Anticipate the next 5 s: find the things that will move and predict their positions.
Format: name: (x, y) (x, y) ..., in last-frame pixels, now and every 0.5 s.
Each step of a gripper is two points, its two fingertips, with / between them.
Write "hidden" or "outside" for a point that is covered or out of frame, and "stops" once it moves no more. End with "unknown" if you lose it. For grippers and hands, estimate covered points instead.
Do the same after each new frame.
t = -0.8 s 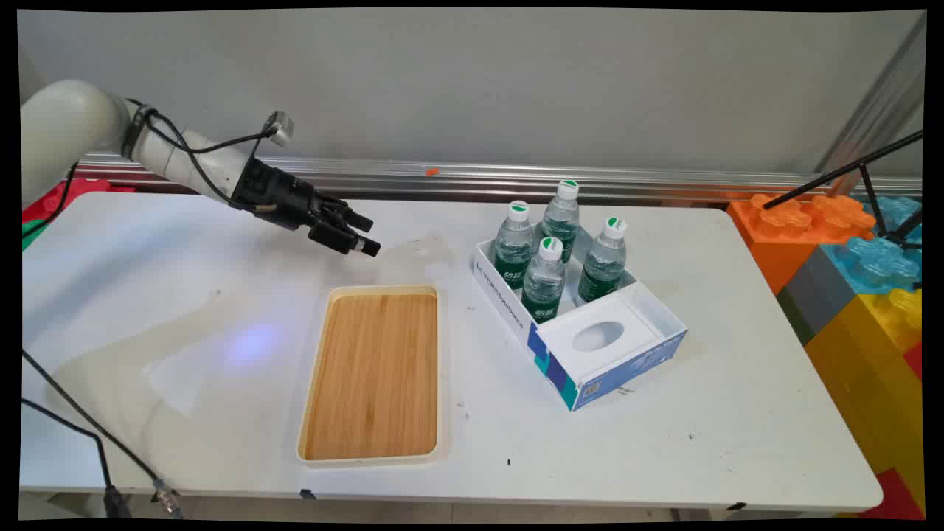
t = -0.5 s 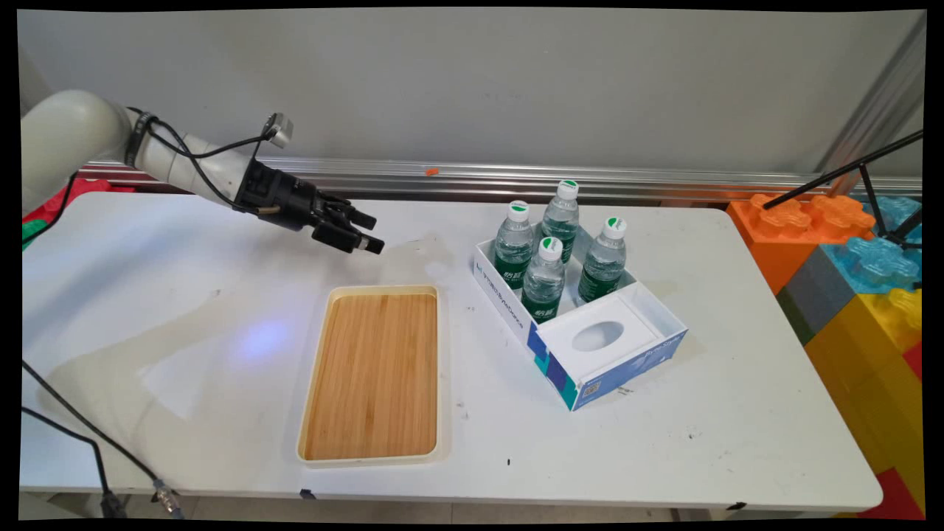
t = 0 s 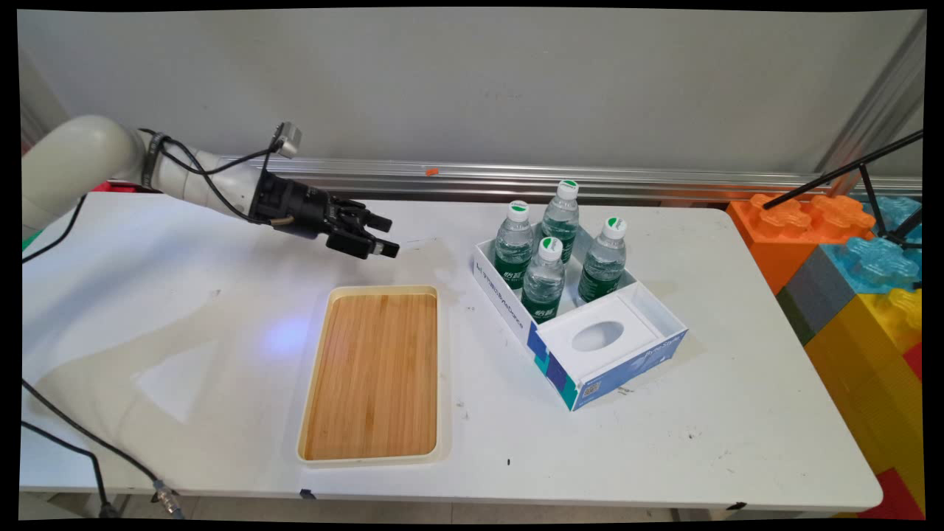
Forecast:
black robot gripper: (397, 251)/(391, 226) (423, 251)/(415, 225) (448, 253)/(438, 226) (470, 259)/(460, 228) (486, 266)/(478, 230) (501, 266)/(490, 227) (512, 262)/(503, 223) (522, 260)/(513, 223) (526, 254)/(518, 225) (526, 249)/(519, 227) (518, 245)/(512, 223)

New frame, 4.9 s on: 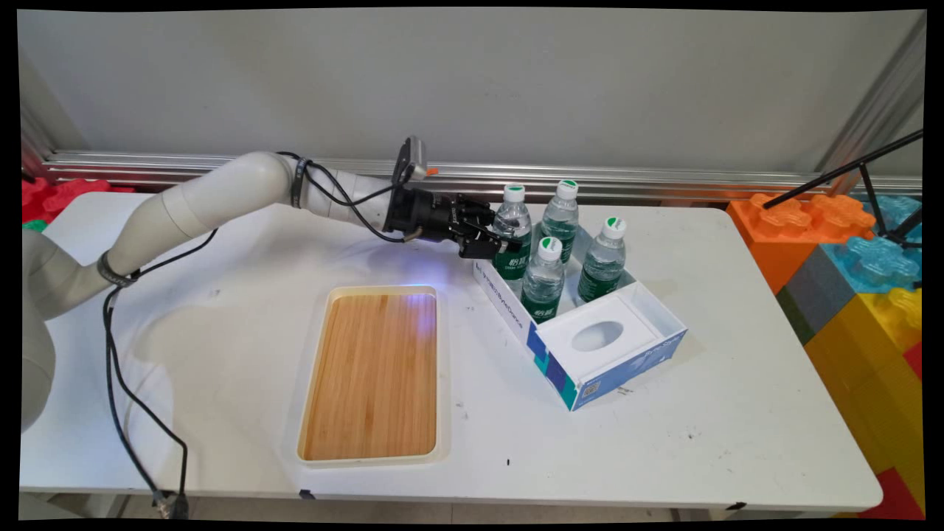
water bottle with green label: (512, 237) (506, 228) (500, 219) (490, 216) (479, 216) (467, 217) (451, 228) (436, 236) (425, 242) (419, 245) (413, 253)
black robot gripper: (519, 246)/(513, 224) (512, 236)/(506, 214) (506, 227)/(499, 203) (496, 223)/(489, 199) (484, 224)/(478, 200) (473, 225)/(467, 201) (457, 237)/(451, 212) (441, 244)/(436, 219) (429, 249)/(425, 226) (424, 252)/(419, 228) (418, 260)/(414, 236)

